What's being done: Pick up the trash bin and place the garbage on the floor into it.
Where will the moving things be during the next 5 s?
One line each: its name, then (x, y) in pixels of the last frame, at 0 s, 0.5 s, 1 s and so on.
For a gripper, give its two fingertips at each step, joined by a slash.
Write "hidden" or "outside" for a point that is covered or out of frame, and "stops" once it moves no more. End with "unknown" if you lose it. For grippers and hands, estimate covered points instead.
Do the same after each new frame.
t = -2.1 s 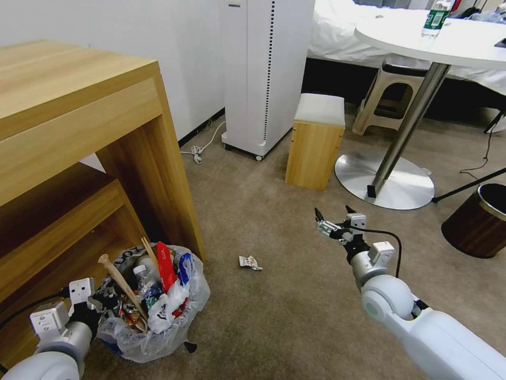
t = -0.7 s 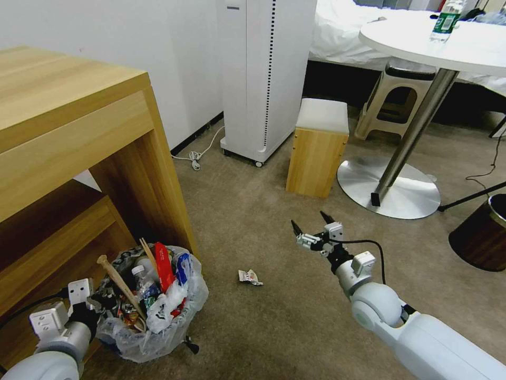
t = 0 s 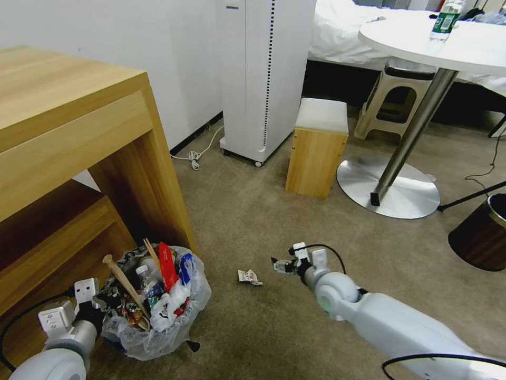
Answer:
trash bin lined with plastic bag: (154, 302) (156, 303) (158, 301) (160, 299) (163, 297) (161, 297) (159, 297) (160, 294) (159, 292) (157, 292) (155, 294)
crumpled paper wrapper: (250, 277) (250, 277) (250, 277) (250, 277) (249, 278) (248, 269) (222, 256) (174, 248) (149, 259) (150, 262) (157, 257)
robot's left gripper: (117, 280)/(118, 280) (119, 282)/(119, 282) (121, 279)/(122, 279) (124, 277)/(124, 277) (125, 275)/(126, 275) (124, 277)/(125, 277) (122, 280)/(122, 280) (123, 273)/(124, 273) stops
robot's right gripper: (300, 250)/(275, 256) (266, 269)/(242, 276) (269, 271)/(246, 278) (263, 270)/(242, 278) (253, 275)/(241, 281) (247, 275)/(247, 275) (245, 234)/(245, 234) (165, 242)/(165, 242) (138, 266)/(138, 267) (153, 272)/(152, 273) (160, 264)/(144, 276)

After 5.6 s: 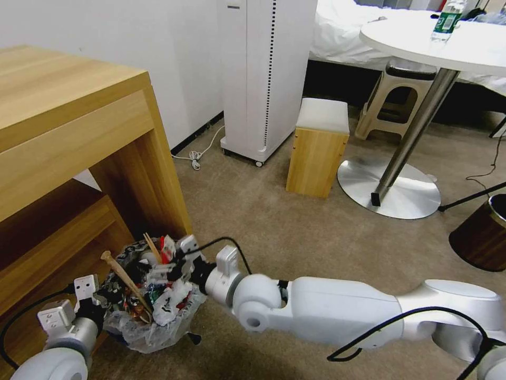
trash bin lined with plastic bag: (153, 295) (155, 303) (156, 311) stops
crumpled paper wrapper: (166, 251) (204, 215) (243, 180) (274, 152) (276, 156) (278, 159) (302, 152) (309, 150) (251, 171) (185, 235) (167, 275)
robot's left gripper: (118, 275)/(119, 275) (121, 296)/(121, 296) (121, 307)/(121, 306) (124, 321)/(125, 321) (109, 314)/(117, 311) (90, 309)/(119, 302) (70, 300)/(113, 291) (72, 285)/(117, 276) (73, 285)/(117, 275) (74, 280)/(118, 270) (73, 277)/(117, 268)
robot's right gripper: (169, 240)/(136, 260) (208, 167)/(175, 176) (263, 140)/(233, 140) (275, 146)/(247, 146) (280, 150)/(251, 150) (280, 152)/(252, 152) (289, 149)/(260, 149) (318, 144)/(288, 142) (247, 168)/(219, 173) (179, 240)/(151, 254) (155, 279)/(122, 298)

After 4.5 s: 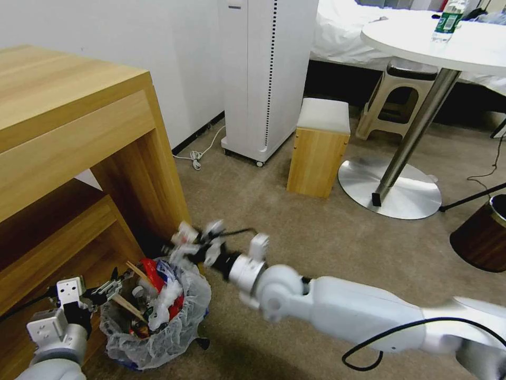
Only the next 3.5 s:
crumpled paper wrapper: (185, 235) (167, 275) (154, 300) (151, 303) stops
robot's left gripper: (74, 280)/(118, 270) (73, 277)/(117, 268) (73, 278)/(117, 269) (71, 276)/(117, 266) (68, 268)/(115, 260) (71, 267)/(119, 261) (77, 271)/(125, 267) (82, 266)/(129, 262)
robot's right gripper: (179, 240)/(151, 254) (155, 279)/(122, 298) (179, 277)/(147, 296) (260, 144)/(228, 145) (409, 135)/(372, 129) (434, 185)/(392, 180) (413, 210)/(377, 202) (410, 191)/(373, 183)

